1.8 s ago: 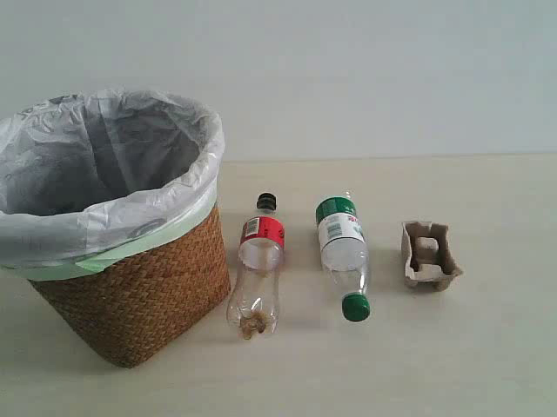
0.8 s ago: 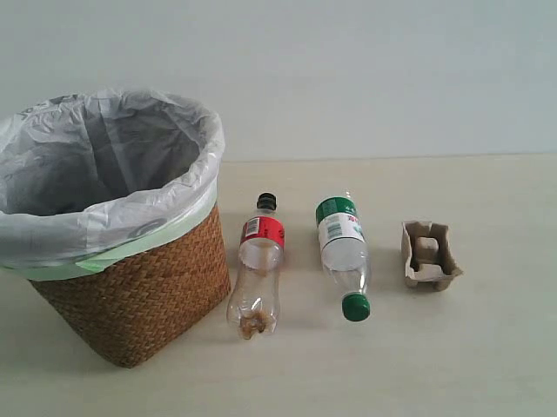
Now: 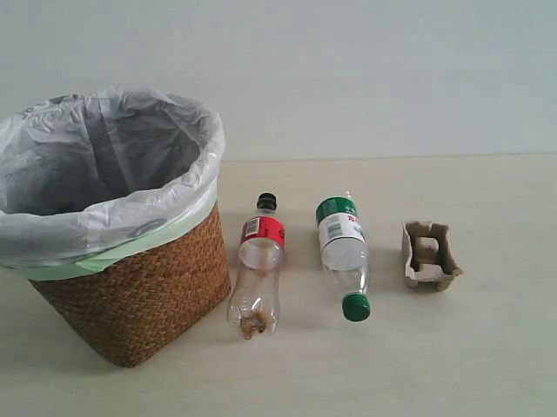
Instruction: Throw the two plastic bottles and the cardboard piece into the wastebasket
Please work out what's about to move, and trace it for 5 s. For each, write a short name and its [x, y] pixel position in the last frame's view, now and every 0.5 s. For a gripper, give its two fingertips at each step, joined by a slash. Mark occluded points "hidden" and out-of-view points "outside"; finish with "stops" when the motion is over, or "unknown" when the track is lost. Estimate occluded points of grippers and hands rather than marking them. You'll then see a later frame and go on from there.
robot's right gripper: outside outside [424, 173]/[482, 181] [407, 215]/[459, 220] [406, 241]/[458, 241] [401, 262]/[445, 263] [419, 229]/[444, 228] [477, 199]/[509, 196] outside [389, 153]/[416, 156] [320, 64]/[367, 53]

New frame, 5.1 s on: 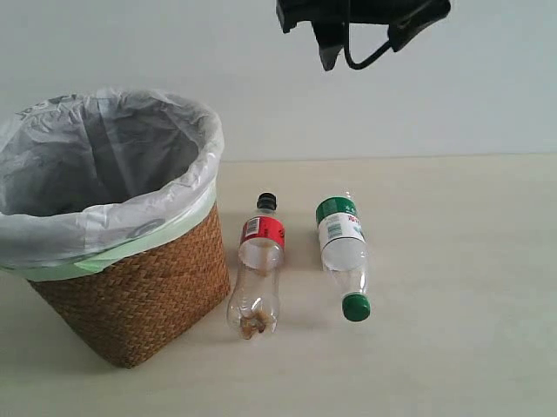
green-label plastic bottle: [344, 255] [344, 255] [345, 244] [348, 226] [351, 209] [408, 193] [503, 180] [549, 174] [542, 189] [482, 190] [341, 145]
robot's right gripper: [327, 62]/[390, 45] [318, 193]/[369, 183] [324, 250]/[372, 238] [317, 267]/[360, 257] [328, 251]/[366, 240] [357, 230]/[403, 219] [464, 203]/[519, 192] outside [516, 223]/outside [506, 228]/outside outside

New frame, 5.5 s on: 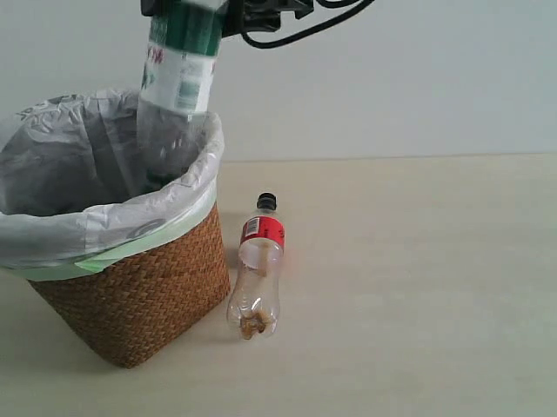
green-label plastic bottle: [178, 85] [57, 203] hidden hidden hidden hidden hidden hidden hidden hidden hidden
red-label plastic bottle: [258, 268] [258, 268] [258, 268] [258, 268] [258, 268] [258, 268] [258, 268] [259, 268] [276, 262] [323, 234] [371, 205]
robot's right gripper: [142, 1]/[207, 25] outside [275, 35]/[361, 26] [265, 164]/[336, 150] [244, 201]/[313, 195] [252, 239]/[304, 233] [249, 255]/[304, 249] [240, 261]/[295, 257] [254, 281]/[287, 277] [282, 280]/[313, 270] [340, 256]/[375, 250]

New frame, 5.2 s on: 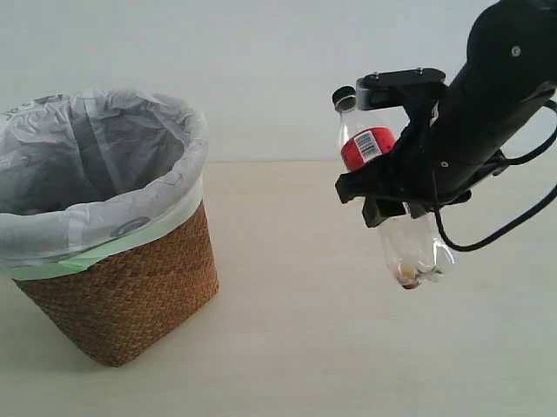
red-label plastic bottle: [393, 192] [526, 216] [510, 202] [266, 110] [124, 95] [90, 154] [72, 189] [48, 198] [37, 202] stops
robot's right gripper: [368, 219]/[407, 212] [513, 242]/[555, 243] [477, 222]/[517, 225] outside outside outside outside [344, 85]/[346, 85] [446, 214]/[449, 214] [549, 245]/[552, 244] outside

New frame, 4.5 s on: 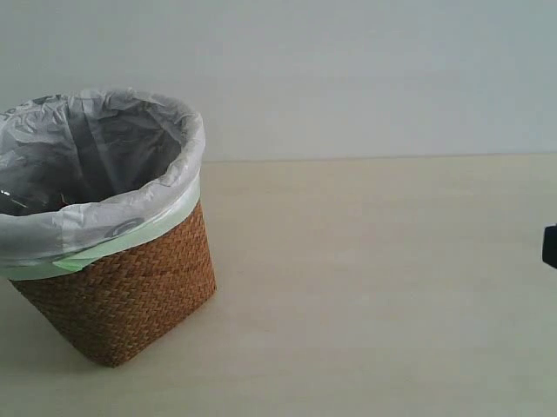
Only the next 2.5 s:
robot's right gripper: [549, 245]/[552, 244] outside outside outside stops

